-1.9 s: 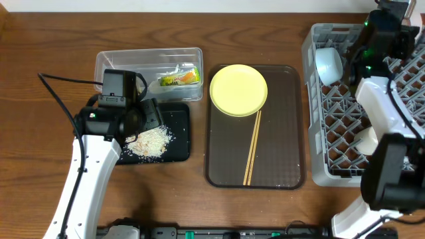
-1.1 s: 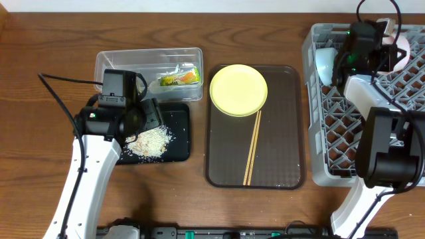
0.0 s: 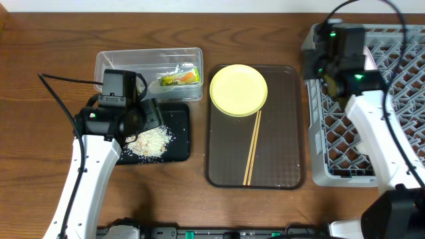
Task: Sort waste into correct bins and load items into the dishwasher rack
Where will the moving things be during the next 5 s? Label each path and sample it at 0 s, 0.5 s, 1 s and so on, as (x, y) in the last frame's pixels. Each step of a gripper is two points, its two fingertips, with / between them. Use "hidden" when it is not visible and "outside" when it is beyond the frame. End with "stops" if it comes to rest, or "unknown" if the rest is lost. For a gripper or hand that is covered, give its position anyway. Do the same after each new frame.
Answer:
yellow plate: (238, 90) (238, 90) (281, 81) (323, 71) (358, 70) (363, 99) (355, 100) stops
wooden chopstick: (254, 148) (254, 148) (254, 148) (254, 148) (254, 148) (254, 148) (254, 148) (254, 148) (254, 148) (258, 148) (267, 144)
robot's right gripper: (302, 55)/(320, 55) (260, 90)/(274, 91) (264, 91)/(264, 91) (319, 61)/(319, 61) (408, 72)/(408, 72) (403, 89)/(403, 89) (367, 77)/(400, 80) (295, 94)/(320, 94) (255, 143)/(272, 144) (254, 151)/(272, 152) (266, 150)/(266, 150)

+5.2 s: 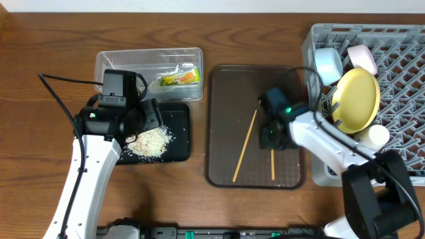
wooden chopstick: (245, 146) (245, 146) (245, 146) (245, 146) (245, 146) (276, 132) (306, 118) (331, 106) hidden hidden hidden
robot's left gripper: (133, 120)/(156, 113) (133, 120)/(156, 113) (133, 120)/(156, 113) (133, 120)/(157, 113) (133, 120)/(156, 113) (133, 120)/(156, 113) (133, 120)/(156, 113) (133, 120)/(156, 113) (132, 120)/(158, 113) (130, 132)/(159, 129) (132, 140)/(166, 143)
robot's right gripper: (272, 145)/(272, 145) (313, 110)/(313, 110) (324, 118)/(334, 119) (295, 99)/(309, 99) (239, 138)/(255, 137) (242, 153)/(245, 153) (275, 120)/(275, 120) (333, 116)/(333, 116) (327, 114)/(338, 115) (322, 100)/(337, 101) (318, 132)/(354, 135)

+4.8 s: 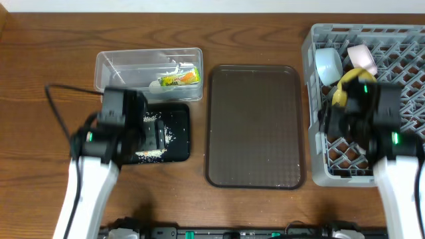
robot's left gripper: (131, 135)/(161, 134) (130, 145)/(164, 148) (130, 145)/(164, 148) (130, 145)/(164, 148) (130, 145)/(165, 148) (130, 145)/(165, 148) (130, 145)/(165, 148) (130, 145)/(165, 148) (125, 151)/(160, 154) (123, 138)/(156, 140) (123, 136)/(158, 141)
robot's right gripper: (319, 114)/(345, 117) (320, 146)/(357, 149) (317, 161)/(353, 164) (316, 168)/(352, 171) (315, 136)/(352, 135) (308, 137)/(344, 135) stops

